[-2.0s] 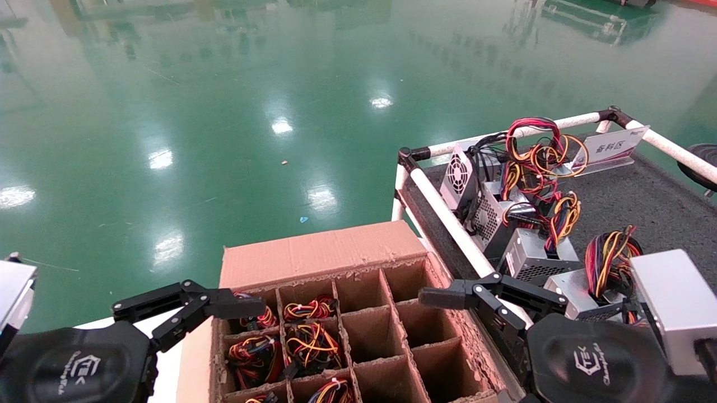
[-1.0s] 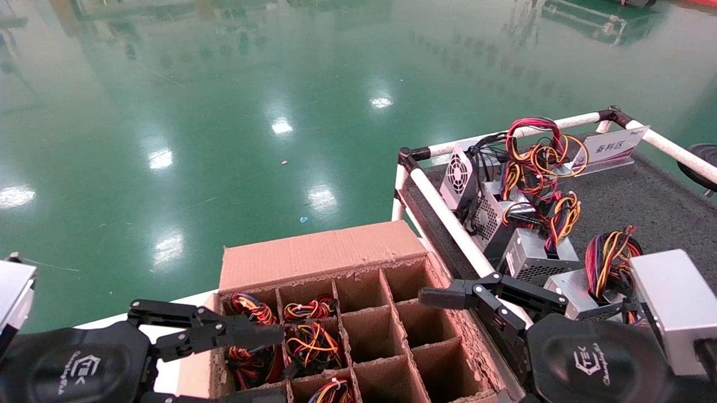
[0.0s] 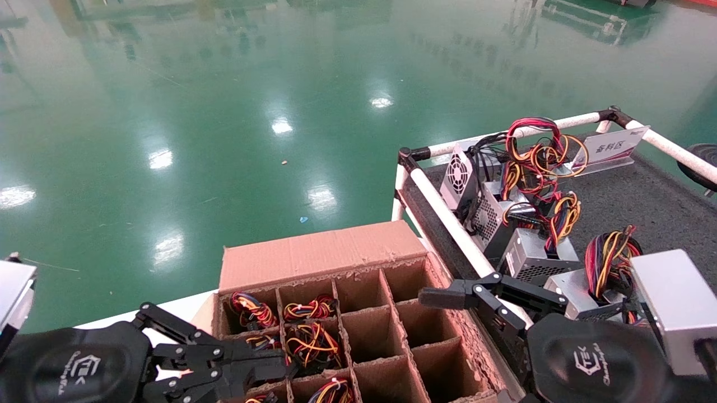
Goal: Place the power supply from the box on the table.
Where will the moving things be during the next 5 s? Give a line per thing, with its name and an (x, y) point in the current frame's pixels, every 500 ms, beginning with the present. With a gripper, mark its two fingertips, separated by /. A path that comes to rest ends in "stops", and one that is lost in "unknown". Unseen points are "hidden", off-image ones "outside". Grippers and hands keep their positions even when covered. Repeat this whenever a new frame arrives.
grey power supply with coloured cables: (329, 399) (329, 399) (329, 399) (329, 399) (329, 399) (329, 399) (329, 399) (327, 396) (324, 327) (446, 81) (604, 92)
left gripper: (285, 362)/(286, 369) (282, 339)/(284, 388) (275, 317)/(278, 402) (265, 307)/(268, 402) stops
right gripper: (419, 296)/(413, 402) (381, 324)/(378, 402) (357, 334)/(358, 402) (331, 342)/(335, 402) (318, 342)/(322, 402) (305, 353)/(310, 402) (311, 375)/(315, 390) (318, 359)/(322, 368) (346, 186)/(350, 195) (476, 0)/(479, 0) (641, 13)/(644, 15)

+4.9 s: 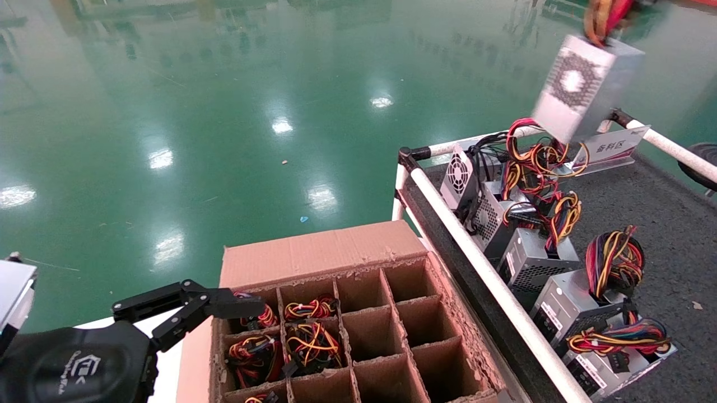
grey power supply with coloured cables: (587, 78) (670, 149) (635, 195) (605, 201) (575, 201) (552, 202) (553, 205) (554, 206) stops
right gripper: (622, 0)/(625, 0) (716, 64)/(716, 73) (708, 94)/(711, 103) (663, 106)/(664, 114) (611, 115)/(611, 122) (568, 124)/(566, 131) (560, 133)/(558, 143) (575, 128)/(564, 152) (609, 112)/(577, 154) (608, 109)/(566, 158) (580, 120)/(538, 174)

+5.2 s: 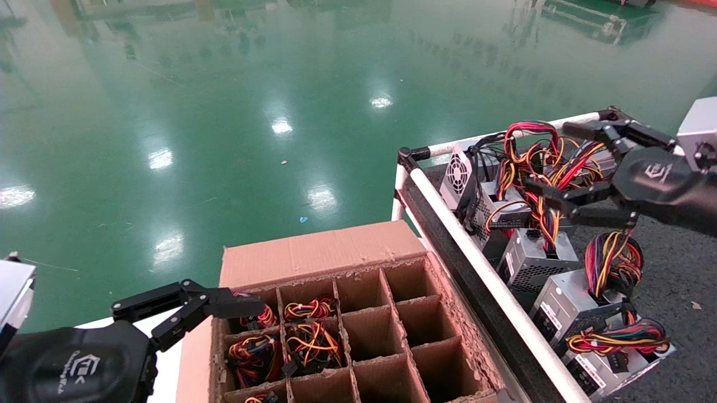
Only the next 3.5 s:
right gripper: (562, 128)/(523, 184) (506, 170)/(478, 240) (451, 244)/(435, 334) (414, 311)/(411, 402) (418, 299)/(412, 402) stops

